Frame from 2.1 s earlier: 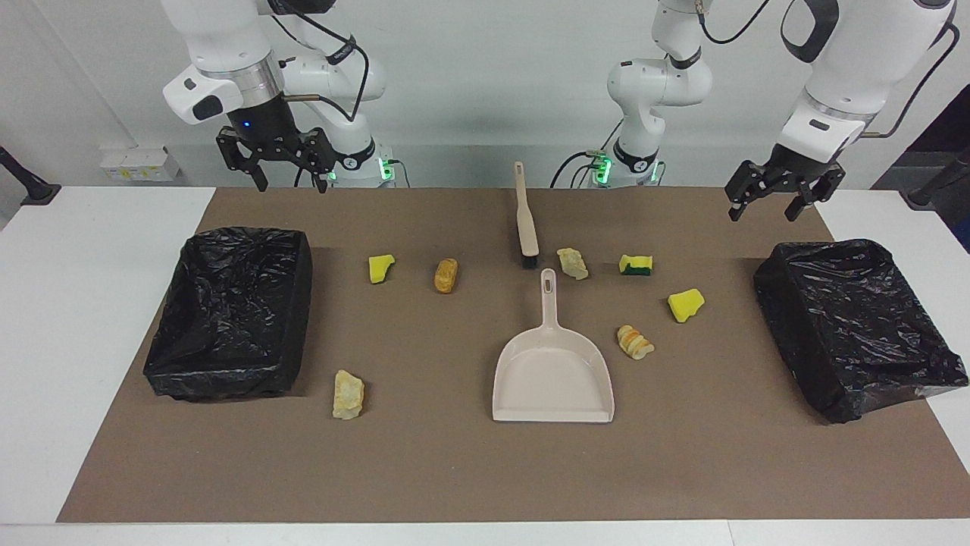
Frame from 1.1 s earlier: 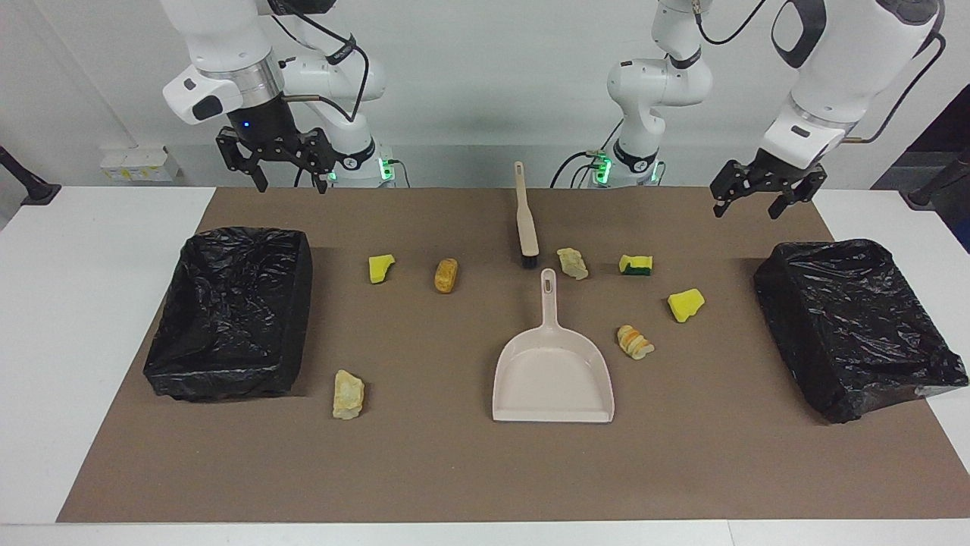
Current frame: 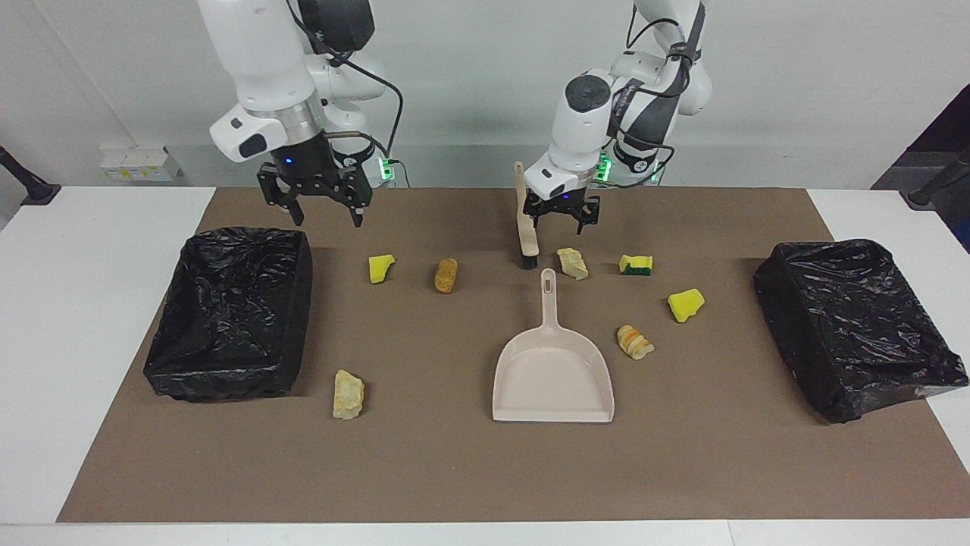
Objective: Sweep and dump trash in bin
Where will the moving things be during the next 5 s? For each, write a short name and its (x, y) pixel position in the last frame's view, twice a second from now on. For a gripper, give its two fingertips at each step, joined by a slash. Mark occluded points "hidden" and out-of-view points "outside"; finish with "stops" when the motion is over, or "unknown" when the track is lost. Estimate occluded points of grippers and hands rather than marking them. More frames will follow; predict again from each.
beige dustpan: (553, 369) (553, 369) (553, 369) (553, 369) (553, 369) (553, 370) (548, 371) (537, 359) (517, 336) (495, 325) (493, 327)
beige hand brush: (526, 221) (526, 221) (526, 221) (526, 221) (536, 223) (569, 230) (620, 243) (679, 263) (714, 292) (694, 323) (640, 338)
yellow sponge piece: (685, 305) (685, 305) (685, 305) (685, 305) (685, 305) (685, 305) (685, 305) (685, 305) (683, 309) (664, 327) (615, 343)
small striped croissant: (635, 343) (635, 343) (635, 343) (635, 343) (635, 343) (635, 343) (635, 343) (635, 343) (635, 343) (625, 343) (590, 343)
pale yellow lump: (571, 262) (571, 262) (571, 262) (571, 262) (574, 264) (579, 265) hidden (599, 273) stops
robot's left gripper: (537, 227)/(577, 232) (508, 195)/(544, 201) (504, 189)/(532, 193) (514, 192)/(524, 193) (532, 190)/(542, 190) (558, 191)/(568, 190) (595, 199)/(606, 198) (663, 227)/(674, 225) (692, 253)/(703, 251) (683, 285)/(694, 284) (632, 300)/(643, 301)
robot's right gripper: (302, 222)/(356, 223) (410, 278)/(460, 281) (493, 300)/(540, 303) (532, 309)/(575, 308) (533, 314)/(571, 314) (545, 313)/(559, 313) (523, 315)/(538, 313) (481, 316)/(491, 306) (458, 322)/(461, 309) (434, 323)/(434, 309) (439, 334)/(438, 321)

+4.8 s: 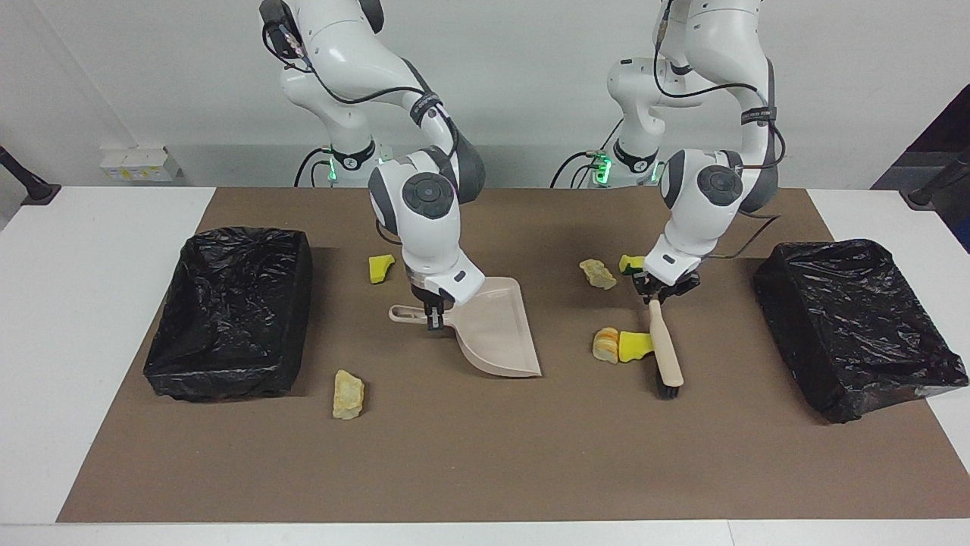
beige dustpan: (490, 325) (500, 332) (504, 334) (516, 330) (539, 321) (545, 317) (542, 315) (541, 316) (534, 319) (513, 321) (430, 310)
beige hand brush: (662, 343) (593, 328) (570, 310) (609, 284) (654, 263) (642, 256) (610, 265) (575, 282) (566, 282) (585, 275) (611, 274)
yellow sponge piece: (635, 346) (575, 337) (527, 295) (529, 289) (553, 286) (558, 280) (554, 280) (544, 294) (536, 295) (519, 306) (439, 293)
small striped croissant: (606, 344) (555, 340) (509, 321) (506, 312) (526, 304) (532, 299) (528, 298) (522, 302) (516, 305) (496, 312) (415, 301)
pale yellow lump: (599, 273) hidden (597, 273) (597, 273) (597, 273) (594, 274) (586, 279) (559, 309) (542, 318) (520, 330) (437, 322)
yellow-green sponge piece: (637, 265) (638, 271) (638, 277) (638, 279) (638, 279) (626, 284) (605, 297) (576, 330) (561, 339) (543, 347) (460, 341)
robot's left gripper: (648, 302)/(660, 302) (589, 290)/(600, 292) (540, 270)/(551, 270) (587, 250)/(597, 247) (626, 237)/(635, 231) (619, 223)/(627, 217) (577, 240)/(585, 235) (543, 253)/(552, 250) (547, 247)/(557, 246) (566, 237)/(577, 236) (591, 233)/(602, 231)
robot's right gripper: (435, 328)/(434, 315) (444, 339)/(443, 326) (448, 343)/(446, 330) (452, 341)/(450, 328) (487, 323)/(485, 311) (490, 321)/(488, 309) (486, 319)/(484, 307) (486, 319)/(484, 307) (480, 322)/(478, 310) (457, 327)/(456, 314) (371, 313)/(372, 299)

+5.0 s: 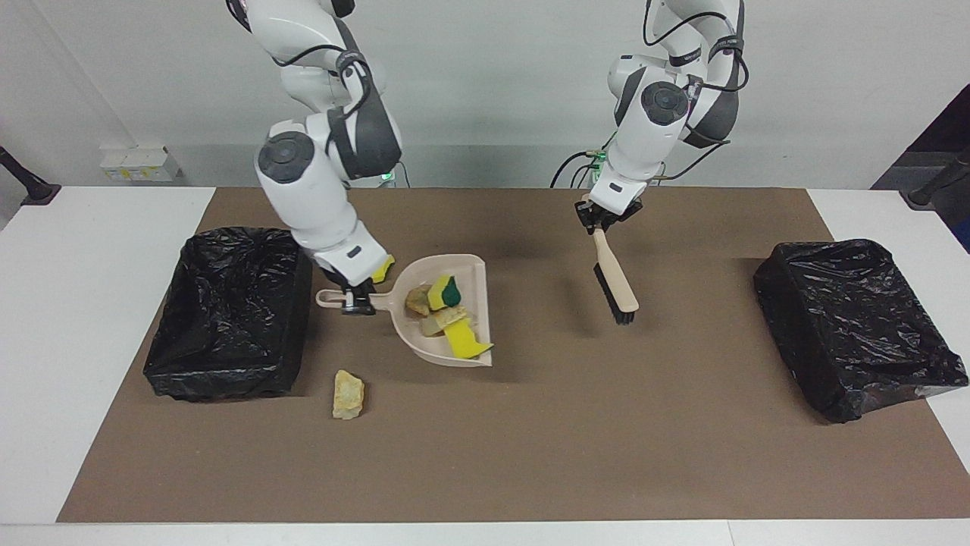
beige dustpan: (435, 309) (304, 312) (213, 284) (200, 295) (182, 290) (155, 268) (235, 294) (346, 335) (440, 389) (525, 400) (574, 384)
beige hand brush: (612, 275) (591, 252) (560, 238) (561, 236) (562, 235) (561, 235) (555, 235) (555, 235) (555, 235) (555, 235) hidden
yellow sponge piece: (444, 293) (315, 297) (225, 269) (243, 287) (271, 283) (282, 273) hidden (282, 273) stops
small striped croissant: (420, 300) (294, 306) (199, 277) (212, 285) (241, 284) (252, 285) hidden (252, 285) stops
pale yellow lump: (443, 322) (314, 323) (222, 293) (232, 308) (252, 310) (259, 306) hidden (259, 306) stops
yellow-green sponge piece: (465, 341) (330, 344) (237, 313) (241, 333) (244, 342) (244, 341) hidden (244, 341) stops
robot's left gripper: (591, 233)/(602, 232) (574, 215)/(585, 213) (543, 207)/(553, 205) (547, 206)/(557, 205) (547, 206)/(557, 205) (545, 206)/(558, 205) (547, 201)/(583, 196) (615, 221)/(654, 217) (678, 248)/(721, 248) (704, 248)/(752, 246) (721, 236)/(772, 235)
robot's right gripper: (376, 313)/(378, 299) (236, 316)/(241, 301) (138, 286)/(143, 272) (120, 293)/(124, 278) (116, 272)/(122, 257) (79, 230)/(87, 216) (163, 248)/(176, 236) (297, 275)/(314, 268) (411, 324)/(428, 320) (510, 333)/(526, 332) (553, 325)/(568, 323)

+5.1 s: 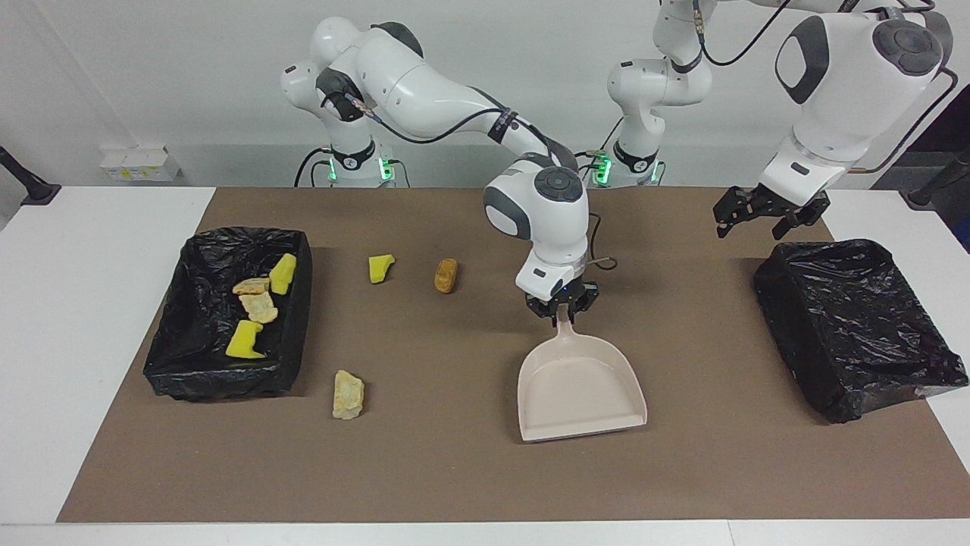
robot's left gripper: (725, 234)/(776, 234) (747, 227)/(800, 229) (750, 222)/(803, 223) (751, 222)/(804, 224) (751, 222)/(804, 224) (751, 222)/(804, 224) (752, 222)/(805, 224) (749, 221)/(803, 222) (671, 263)/(721, 263) (566, 306)/(610, 307) (548, 309)/(589, 309)
robot's right gripper: (555, 325)/(569, 322) (556, 325)/(574, 322) (536, 337)/(583, 331) (413, 321)/(467, 325) (336, 244)/(393, 252) (300, 186)/(360, 194) (300, 169)/(357, 174) (289, 175)/(346, 178) stops

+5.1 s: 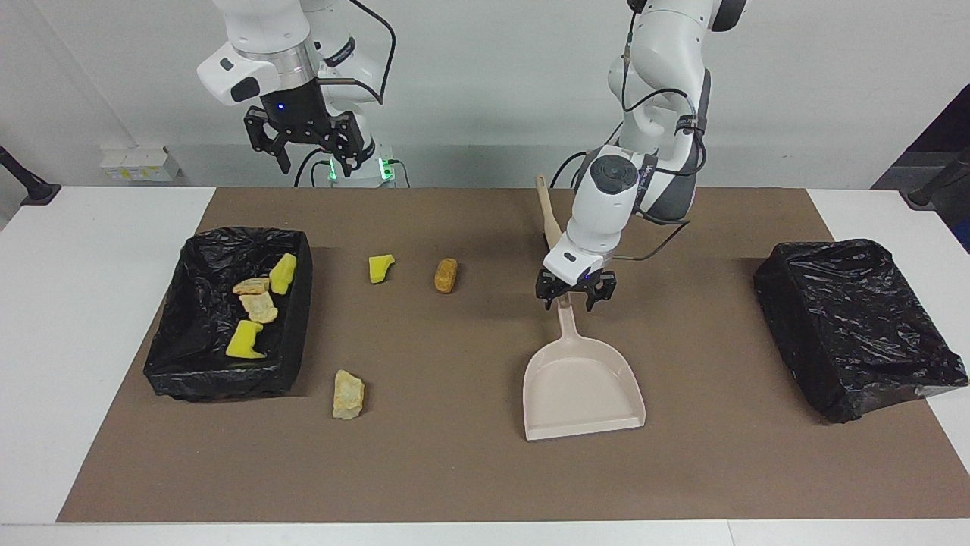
beige dustpan: (580, 382) (580, 382) (580, 389) (633, 401) (671, 403) (692, 396) (695, 380) (686, 360) (675, 352) (669, 349) (646, 342)
beige hand brush: (555, 235) (555, 235) (555, 235) (555, 235) (555, 235) (555, 235) (555, 235) (555, 235) (555, 236) (554, 237) (504, 262)
robot's left gripper: (549, 308)/(588, 309) (543, 308)/(570, 309) (560, 314)/(574, 314) (634, 319)/(651, 321) (690, 322)/(707, 328) (732, 321)/(748, 330) (755, 319)/(768, 331) (749, 314)/(760, 326) (745, 311)/(754, 325) (740, 313)/(749, 326) (722, 313)/(729, 327)
robot's right gripper: (289, 170)/(346, 173) (293, 163)/(349, 167) (295, 162)/(349, 165) (325, 159)/(378, 158) (415, 160)/(462, 157) (497, 171)/(536, 167) (519, 184)/(554, 178) (524, 196)/(555, 191) (533, 196)/(552, 193) (539, 200)/(549, 198) (503, 204)/(513, 205)

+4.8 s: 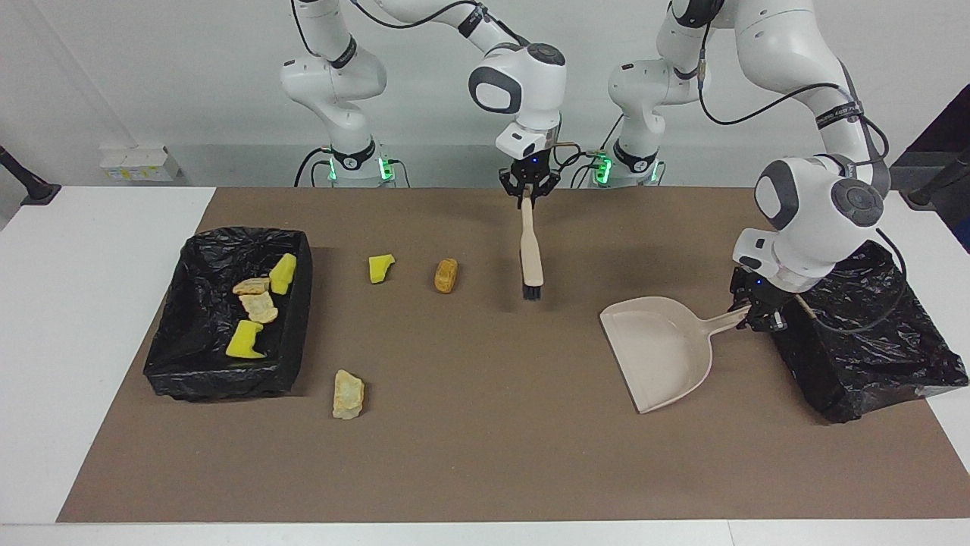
beige dustpan: (664, 347) (609, 331) (564, 317) (562, 320) (559, 321) (559, 320) (559, 320) (560, 320) (565, 319) (563, 317) (551, 319)
beige hand brush: (530, 247) (450, 292) (376, 353) (341, 381) (380, 370) (471, 334) (455, 309) (393, 278) (361, 252) (364, 240) (415, 255)
pale yellow lump: (349, 394) (349, 394) (349, 394) (349, 394) (388, 378) (484, 340) (493, 339) stops
yellow sponge piece: (380, 268) (380, 268) (380, 268) (380, 268) (380, 268) (380, 268) (380, 268) (380, 268) (380, 268) (388, 271) (426, 282)
robot's left gripper: (735, 313)/(743, 326) (677, 310)/(683, 323) (634, 292)/(639, 304) (632, 291)/(638, 303) (627, 288)/(633, 300) (626, 287)/(632, 298) (626, 287)/(633, 298) (627, 287)/(634, 298) (633, 288)/(640, 299) (633, 288)/(639, 299) (624, 298)/(628, 309)
robot's right gripper: (520, 208)/(531, 208) (447, 222)/(459, 223) (372, 290)/(386, 289) (309, 328)/(322, 326) (354, 317)/(367, 315) (459, 278)/(471, 276) (456, 253)/(469, 251) (394, 225)/(406, 226) (374, 196)/(384, 198) (379, 186)/(389, 188) (436, 205)/(445, 208)

